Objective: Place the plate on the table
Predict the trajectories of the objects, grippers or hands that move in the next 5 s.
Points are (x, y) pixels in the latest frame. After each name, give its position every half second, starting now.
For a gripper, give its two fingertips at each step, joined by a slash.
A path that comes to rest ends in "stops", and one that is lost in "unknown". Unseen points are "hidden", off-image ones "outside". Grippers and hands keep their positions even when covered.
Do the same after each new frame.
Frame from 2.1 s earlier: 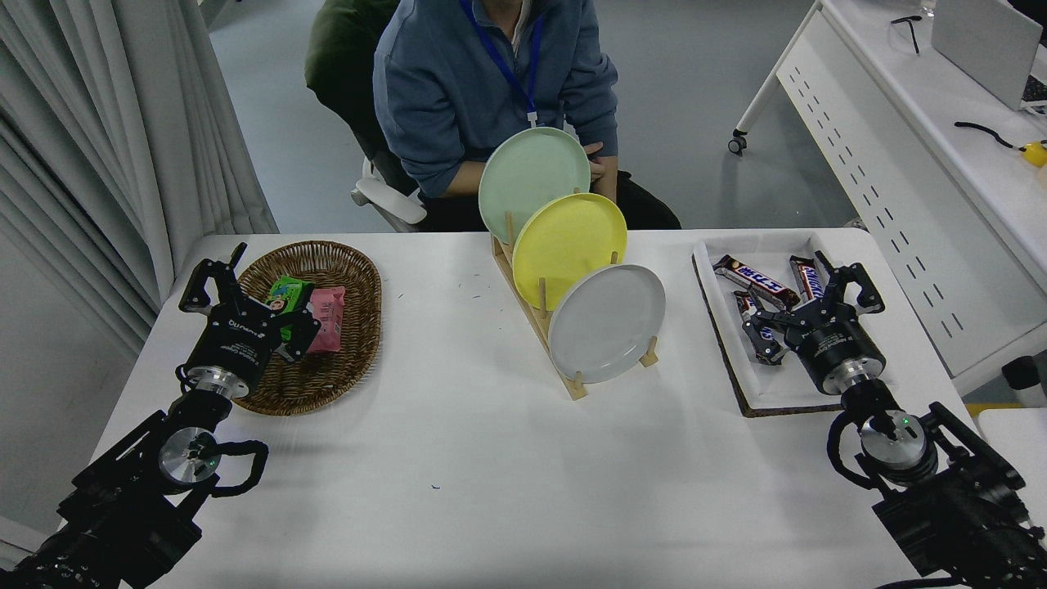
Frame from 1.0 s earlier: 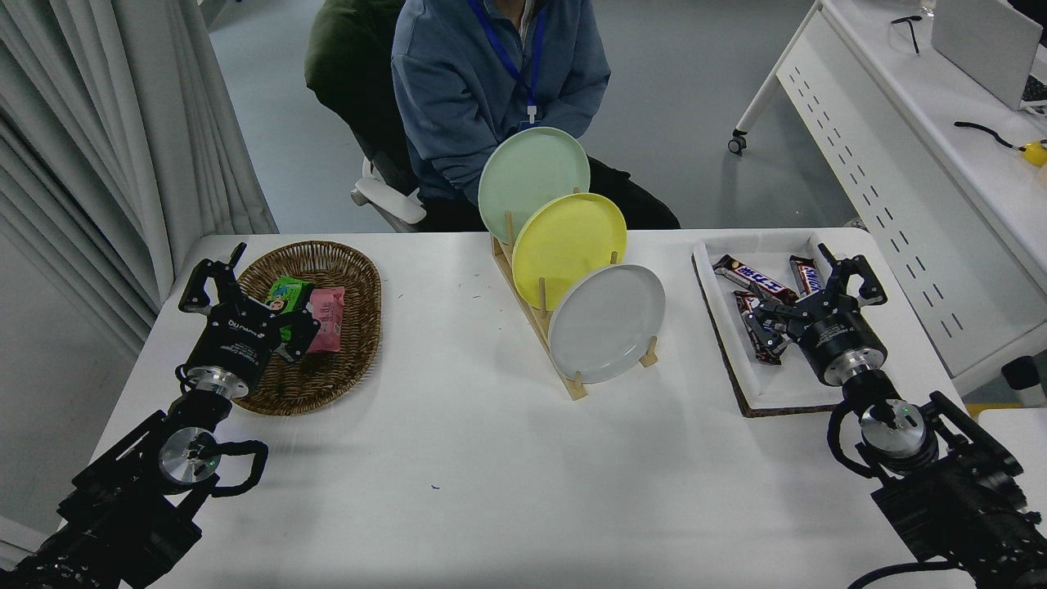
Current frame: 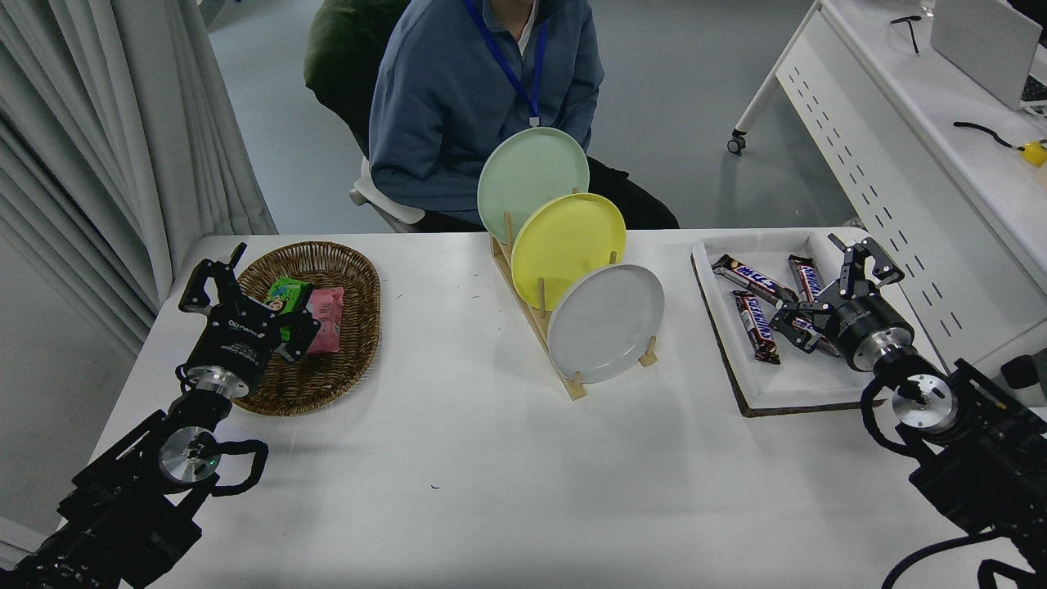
robot's right gripper: (838, 238)/(786, 283) (808, 235)/(795, 295) (795, 248)/(801, 309) (775, 266)/(789, 326) (771, 239)/(775, 304) (696, 232)/(696, 299) (624, 229)/(635, 294) (617, 216)/(630, 279) (608, 224)/(616, 281) (603, 229)/(606, 267) (609, 231)/(611, 266)

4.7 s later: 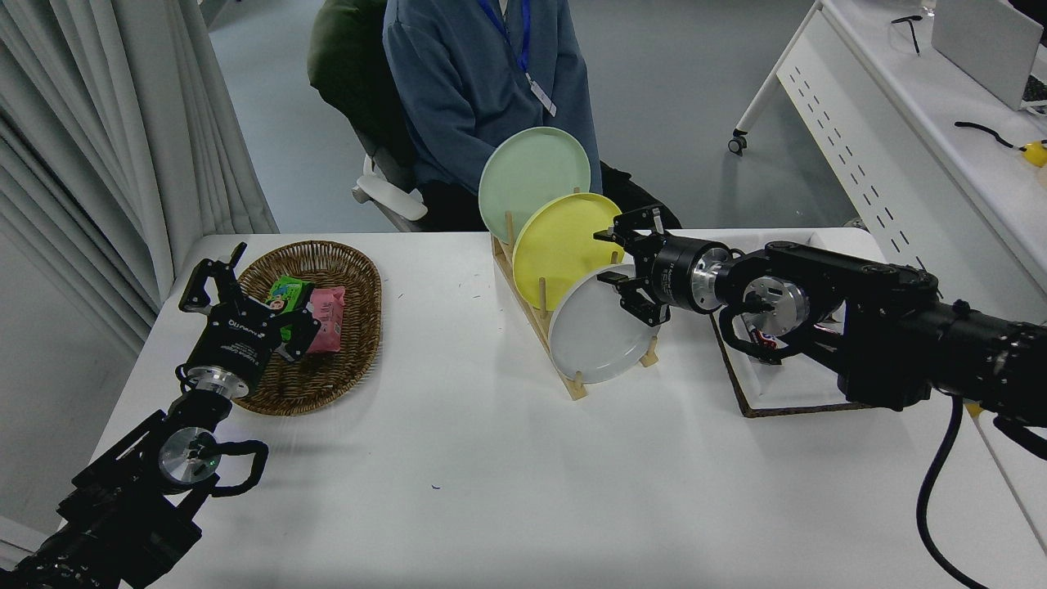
grey plate: (607, 324) (607, 324) (607, 324) (607, 324) (607, 324) (607, 324) (607, 324) (607, 324) (602, 317) (604, 276) (557, 215)
robot's right gripper: (604, 228)/(606, 266) (610, 234)/(611, 264) (611, 240)/(612, 267) (608, 246)/(609, 264) (609, 251)/(609, 267) (610, 251)/(611, 263) (611, 253)/(611, 261) (611, 258)/(611, 261) (609, 253)/(609, 253) (615, 202)/(615, 202) (585, 136)/(585, 136)

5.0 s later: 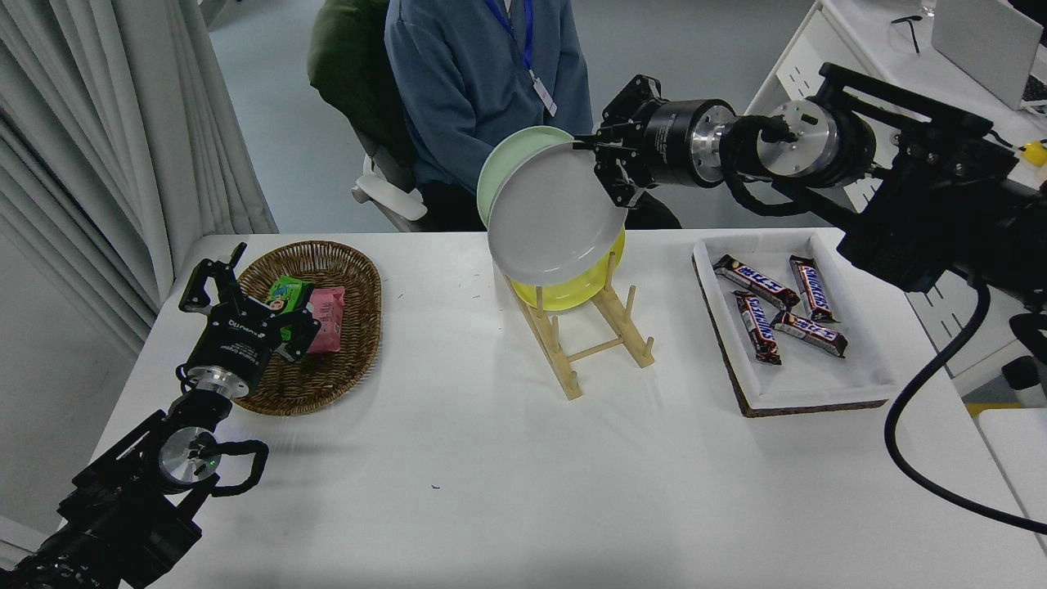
grey plate: (558, 214) (501, 261) (476, 352) (463, 436) (497, 473) (513, 472) (514, 470) (507, 481) (511, 488) (517, 493) (524, 499)
robot's right gripper: (585, 137)/(585, 137) (543, 182)/(543, 182) (515, 300)/(515, 300) (513, 380)/(513, 380) (547, 414)/(547, 414) (564, 416)/(564, 416) (565, 416)/(565, 416) (560, 429)/(560, 429) (562, 438)/(562, 438) (580, 424)/(555, 454) (568, 394)/(533, 440)

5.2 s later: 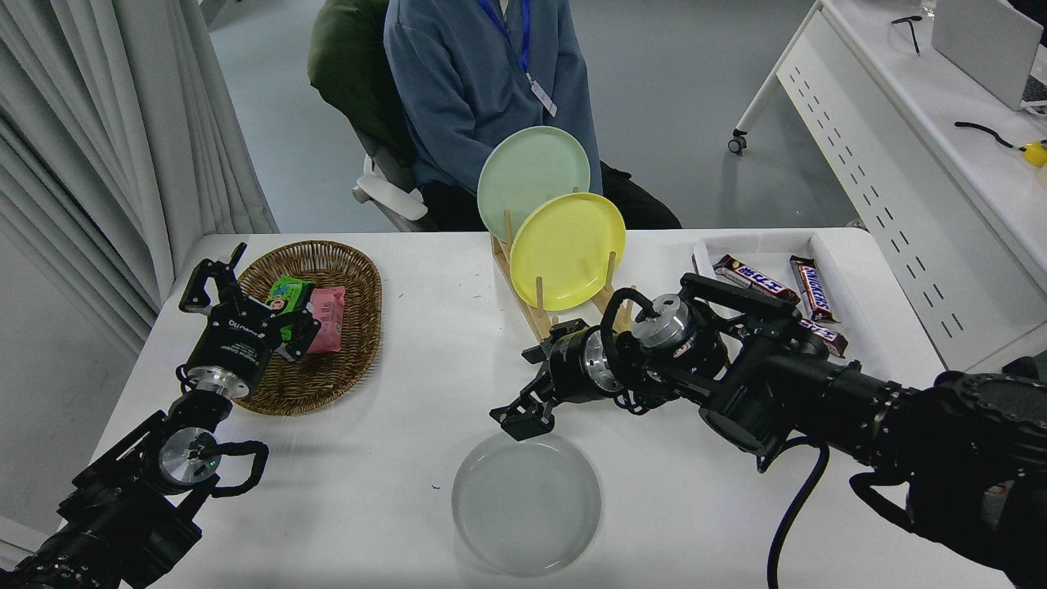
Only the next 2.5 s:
robot's right gripper: (537, 368)/(505, 420) (501, 280)/(471, 341) (530, 197)/(494, 261) (655, 146)/(608, 205) (751, 173)/(698, 222) (792, 191)/(734, 235)

